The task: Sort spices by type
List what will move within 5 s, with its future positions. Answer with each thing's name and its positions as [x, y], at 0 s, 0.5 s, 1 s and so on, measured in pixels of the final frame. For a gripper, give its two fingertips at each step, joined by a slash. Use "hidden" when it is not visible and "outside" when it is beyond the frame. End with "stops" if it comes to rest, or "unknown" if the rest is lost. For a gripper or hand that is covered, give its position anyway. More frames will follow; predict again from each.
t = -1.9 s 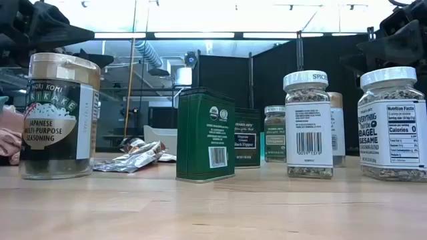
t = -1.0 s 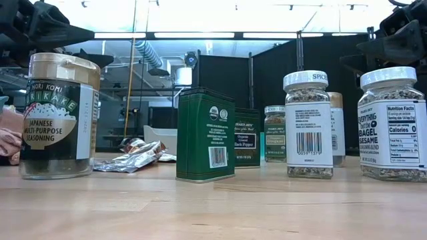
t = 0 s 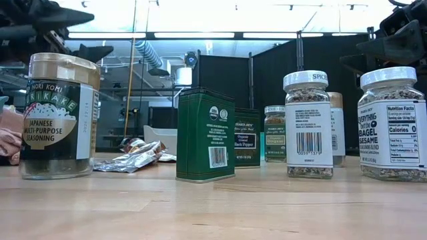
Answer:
robot's left gripper: [112, 48]/[92, 17] [113, 34]/[96, 2] [114, 40]/[103, 7] [105, 23]/outside [105, 24]/outside [100, 4]/outside outside outside outside stops
robot's right gripper: [357, 52]/[341, 63] [357, 52]/[341, 63] [350, 55]/[337, 66] [351, 37]/[338, 54] [337, 29]/[331, 49] outside outside [302, 19]/[295, 36] [314, 70]/[300, 78] [327, 113]/[311, 113] [323, 120]/[313, 119]

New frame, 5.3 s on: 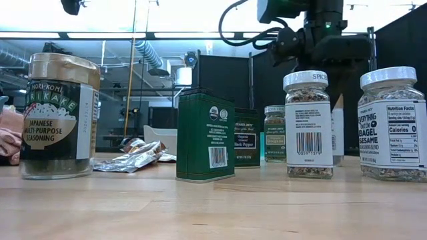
spice jar with tan lid and white label: [330, 129] [332, 77] [404, 8] hidden hidden hidden hidden hidden hidden hidden hidden
robot's right gripper: [324, 119]/[313, 118] [329, 58]/[324, 71] outside outside outside outside outside outside outside outside outside

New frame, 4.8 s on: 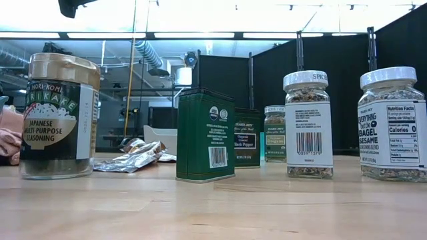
robot's left gripper: outside outside [125, 12]/outside [107, 46]/[79, 1] [83, 40]/outside [44, 66]/outside [49, 108]/[0, 80] [64, 107]/[22, 91] [65, 94]/[16, 68] [71, 93]/[17, 80] [66, 120]/[0, 119]
robot's right gripper: outside outside/[406, 30] [332, 35]/[325, 47] [330, 36]/[324, 47] [327, 36]/[321, 47] [315, 36]/[314, 47] [297, 32]/[300, 47] [278, 34]/[287, 48] [271, 31]/[280, 45] stops

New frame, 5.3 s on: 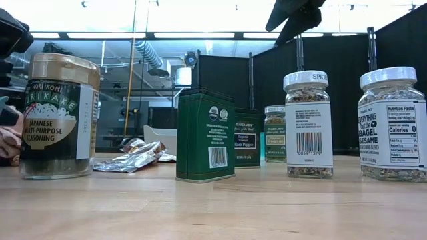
furikake jar with black label: [60, 117] [64, 117] [74, 117] [83, 83] [121, 64] [150, 45] [161, 41] [166, 41] stops
robot's left gripper: [74, 121]/[10, 121] [95, 119]/[37, 113] [101, 121]/[59, 118] [106, 93]/[68, 76] [139, 77]/[124, 47] [159, 60]/[149, 37] [171, 49]/[167, 30] [172, 51]/[168, 35] stops
robot's right gripper: [268, 32]/[277, 46] [267, 33]/[276, 45] [264, 30]/[273, 44] [261, 28]/[268, 42] [241, 14]/[247, 31] outside/[241, 17] outside/[208, 5] outside/[187, 13] [177, 2]/[183, 21] [173, 11]/[178, 28] [172, 9]/[177, 27]

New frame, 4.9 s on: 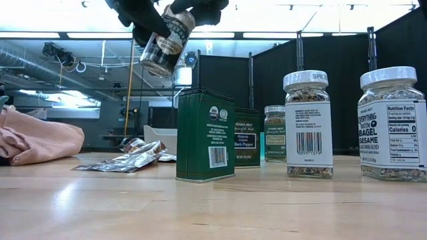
furikake jar with black label: [168, 41] [171, 39] [172, 40] [177, 47] [203, 49] [234, 40] hidden hidden hidden hidden hidden
robot's left gripper: [174, 50]/[170, 36] [178, 47]/[174, 33] [178, 48]/[174, 35] [179, 47]/[175, 32] [168, 54]/[162, 39] [166, 59]/[159, 47] [168, 57]/[161, 46] [175, 50]/[170, 38] [177, 49]/[174, 38] [179, 48]/[178, 38] [178, 52]/[179, 44]
robot's right gripper: [172, 10]/[178, 28] [172, 9]/[177, 27] [175, 18]/[179, 32] [180, 25]/[184, 36] [193, 30]/[196, 42] outside/[261, 3] outside outside outside outside outside

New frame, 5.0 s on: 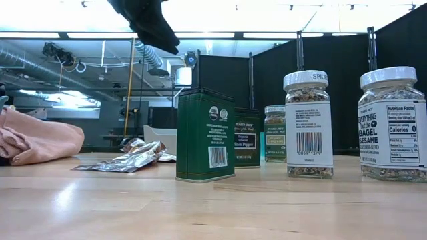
orange seasoning packet: [147, 151] [147, 151] [147, 151] [147, 151] [147, 151] [147, 151] [147, 151] [148, 152] [149, 148] [138, 103] [131, 71]
silver foil packet: [123, 159] [123, 159] [123, 159] [123, 159] [123, 159] [123, 159] [123, 159] [123, 159] [118, 160] stops
robot's left gripper: [178, 52]/[179, 44] [177, 55]/[180, 47] [179, 54]/[182, 45] [180, 53]/[178, 39] [140, 92]/[155, 88] [130, 106]/[148, 104] [125, 131]/[145, 127] [136, 156]/[154, 151] [146, 151]/[150, 149] [147, 118]/[148, 117] [83, 49]/[83, 46]

